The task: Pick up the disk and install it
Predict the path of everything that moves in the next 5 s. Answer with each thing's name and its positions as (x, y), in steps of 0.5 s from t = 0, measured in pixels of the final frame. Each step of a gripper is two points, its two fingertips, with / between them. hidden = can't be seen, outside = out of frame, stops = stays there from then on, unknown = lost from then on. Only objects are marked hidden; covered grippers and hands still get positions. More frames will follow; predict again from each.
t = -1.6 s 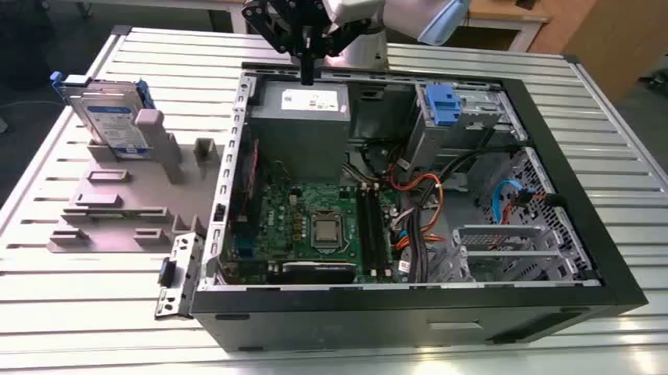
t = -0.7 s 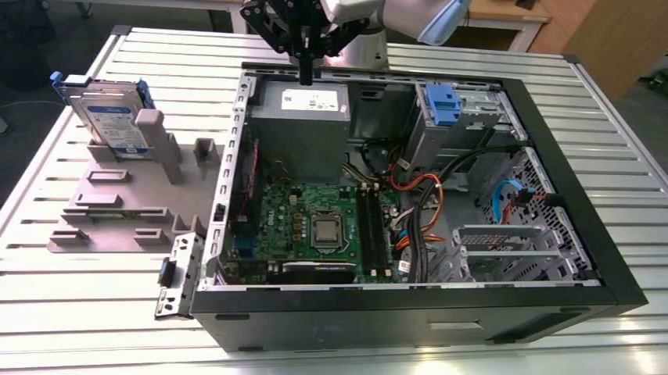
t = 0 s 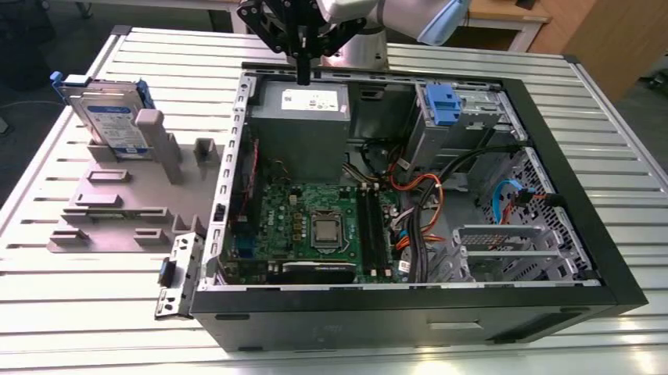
black robot gripper: (301, 84)/(306, 84) (297, 84)/(302, 84) (294, 84)/(300, 84) (293, 84)/(298, 84) (291, 84)/(296, 84) (290, 84)/(295, 84) (288, 84)/(293, 84) (286, 84)/(292, 84) stops

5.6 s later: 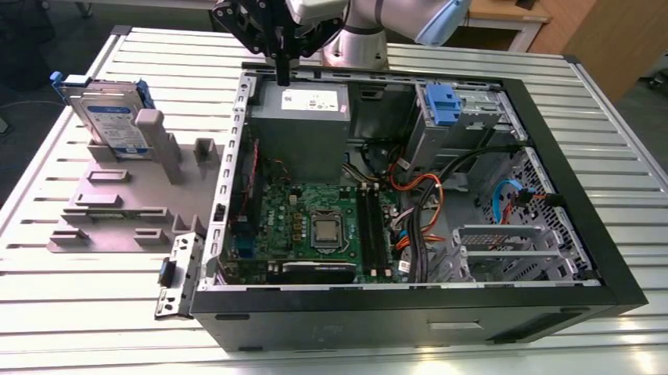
black robot gripper: (281, 84)/(286, 84) (279, 84)/(284, 84) (278, 85)/(283, 85) (275, 85)/(281, 85) (272, 85)/(277, 85) (268, 85)/(273, 85) (264, 85)/(270, 85) (261, 85)/(266, 85) (256, 85)/(261, 85) (252, 85)/(257, 85) (247, 85)/(253, 85)

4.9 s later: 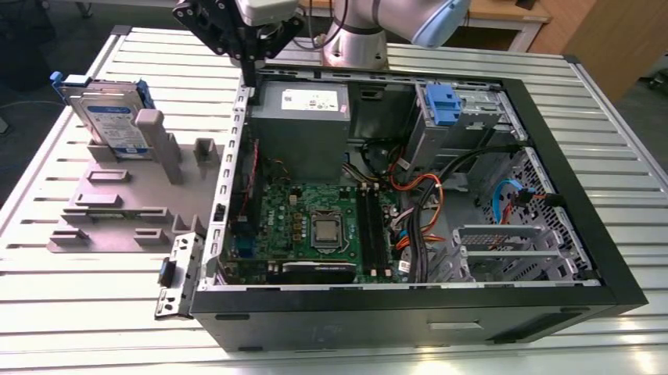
black robot gripper: (248, 85)/(254, 85) (244, 86)/(249, 86) (240, 86)/(245, 86) (237, 86)/(242, 86) (235, 86)/(241, 86) (234, 86)/(239, 86) (232, 86)/(237, 86) (230, 86)/(235, 86) (227, 86)/(232, 86) stops

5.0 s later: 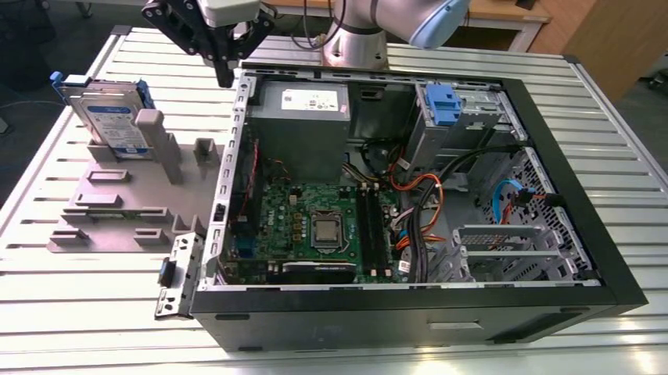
black robot gripper: (223, 86)/(229, 86) (222, 86)/(227, 86) (221, 86)/(226, 86) (219, 86)/(225, 86) (218, 87)/(223, 87) (216, 87)/(221, 87) (214, 87)/(219, 87) (212, 87)/(217, 87) stops

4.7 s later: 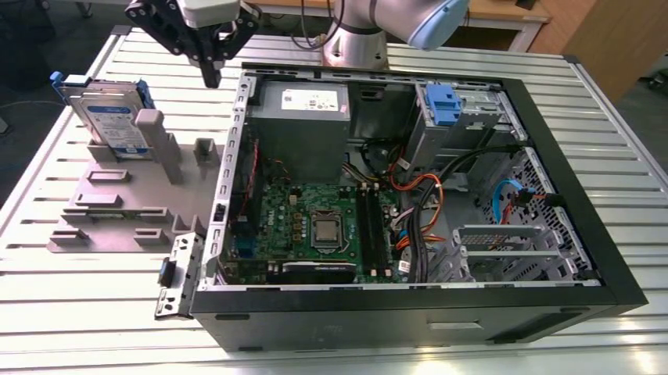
black robot gripper: (210, 87)/(215, 87) (206, 87)/(211, 87) (201, 85)/(207, 85) (196, 82)/(201, 82) (190, 82)/(196, 82) (188, 82)/(193, 82) (187, 82)/(193, 82) (186, 80)/(191, 80) (178, 77)/(184, 77) (173, 76)/(178, 76) (171, 75)/(176, 75)

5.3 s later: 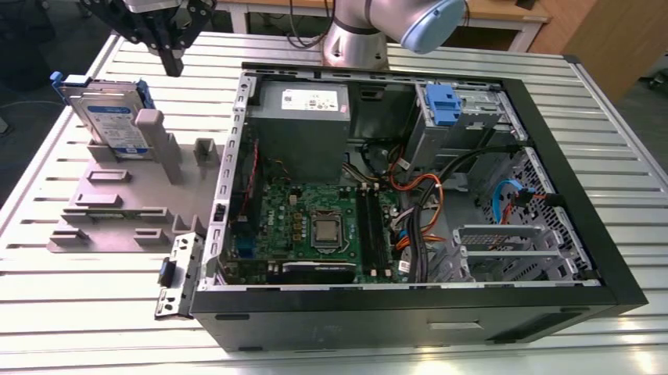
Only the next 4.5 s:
black robot gripper: (171, 75)/(176, 75) (169, 75)/(174, 75) (167, 72)/(172, 72) (166, 69)/(171, 69) (158, 68)/(164, 68) (150, 66)/(155, 66) (141, 66)/(146, 66) (134, 66)/(139, 66) stops

